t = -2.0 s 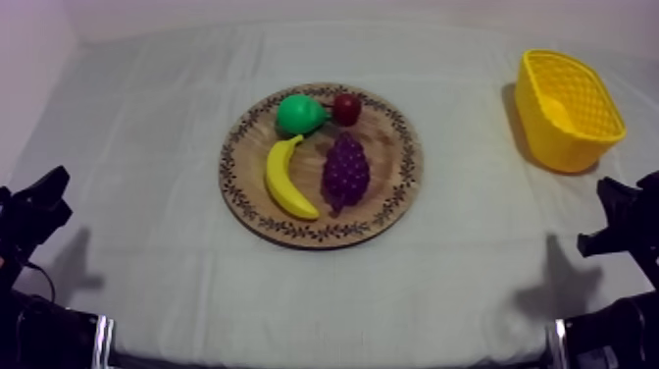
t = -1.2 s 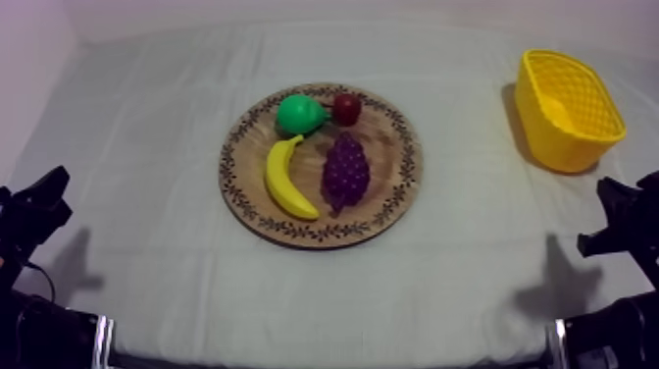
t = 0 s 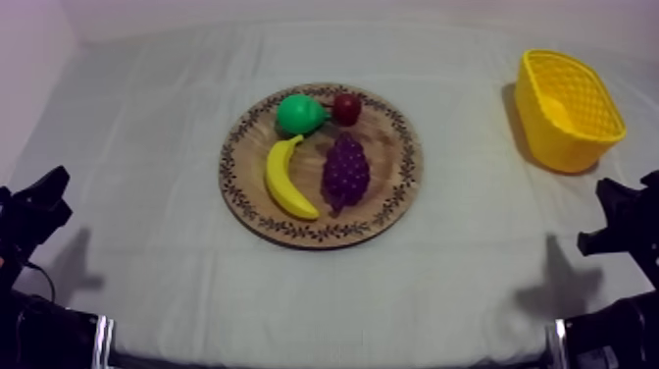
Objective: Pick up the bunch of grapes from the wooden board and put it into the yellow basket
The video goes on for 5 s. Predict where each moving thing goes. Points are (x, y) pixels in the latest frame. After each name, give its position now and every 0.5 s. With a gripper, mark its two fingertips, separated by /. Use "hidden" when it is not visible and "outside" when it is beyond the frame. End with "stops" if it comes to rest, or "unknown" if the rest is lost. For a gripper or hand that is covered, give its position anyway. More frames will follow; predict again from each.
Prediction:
robot's right gripper: (607, 189)/(608, 189) (607, 133)/(607, 133) (537, 37)/(538, 37) outside (383, 15)/(383, 15) (353, 79)/(353, 79) (327, 85)/(364, 76) (305, 98)/(385, 77) (316, 141)/(385, 119) (314, 169)/(377, 148) (324, 167)/(366, 154)

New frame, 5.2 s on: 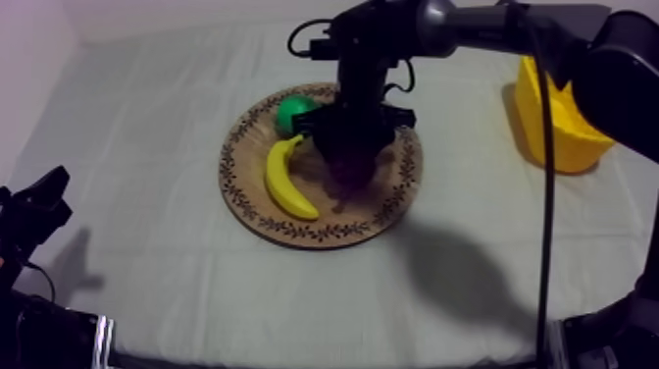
purple bunch of grapes: (351, 162) (391, 103) (470, 39) (543, 4) (589, 22) (585, 62) (570, 85) (557, 106) (553, 117) (558, 123) (558, 123)
robot's right gripper: (328, 157)/(369, 144) (362, 97)/(406, 87) (438, 24)/(481, 17) outside (564, 4)/(599, 5) (562, 56)/(595, 55) (550, 77)/(594, 77) (564, 63)/(614, 65) (580, 70)/(634, 69) (594, 109)/(646, 105) (594, 162)/(637, 158)

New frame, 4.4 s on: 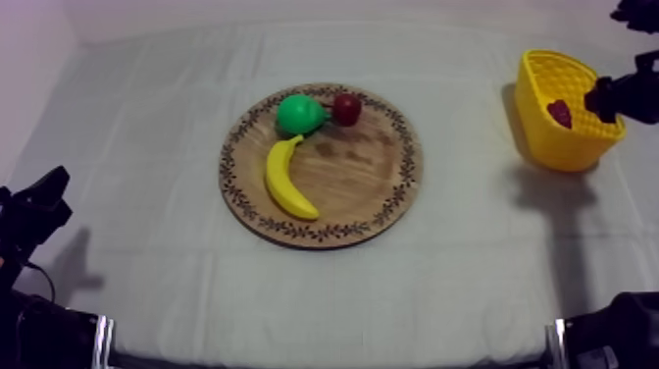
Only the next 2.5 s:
robot's right gripper: (590, 100)/(643, 97) (595, 154)/(640, 149) (601, 178)/(631, 176) (623, 182)/(624, 183) (620, 187)/(621, 187) (620, 188)/(621, 188)

